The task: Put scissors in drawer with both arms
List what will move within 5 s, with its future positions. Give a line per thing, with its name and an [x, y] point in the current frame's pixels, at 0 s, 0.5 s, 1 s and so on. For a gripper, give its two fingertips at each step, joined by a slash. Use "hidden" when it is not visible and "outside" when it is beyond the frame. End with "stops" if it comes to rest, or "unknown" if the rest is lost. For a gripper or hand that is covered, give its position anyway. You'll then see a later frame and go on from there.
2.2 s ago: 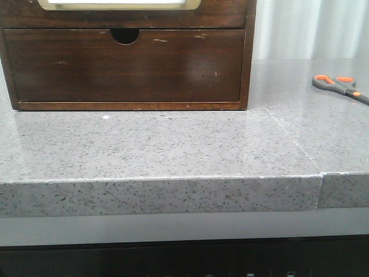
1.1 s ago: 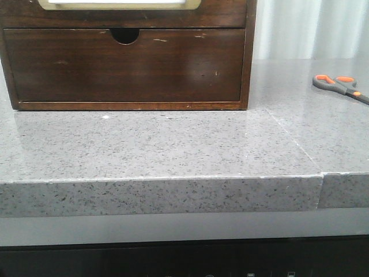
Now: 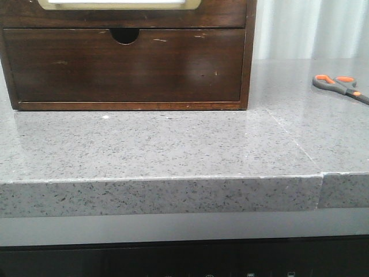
wooden drawer with white handle: [122, 12] [122, 12] [122, 12] [122, 12] [122, 12] [122, 12] [122, 12] [122, 12] [126, 14] [133, 17] [136, 19]
left gripper: outside outside outside outside outside [53, 32]/[49, 29] [62, 30]/[58, 27] [74, 20]/[69, 18] outside outside outside

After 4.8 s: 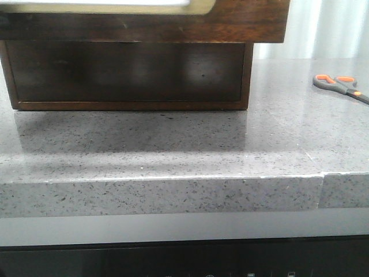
grey and orange scissors: [342, 87] [342, 87] [342, 87] [342, 87] [342, 87] [342, 87] [342, 87] [342, 87] [342, 85] [342, 72] hidden
right gripper: outside outside outside outside outside outside [367, 73]/[368, 71] [352, 92]/[368, 89] [356, 98]/[365, 95] [359, 84]/[367, 83] outside

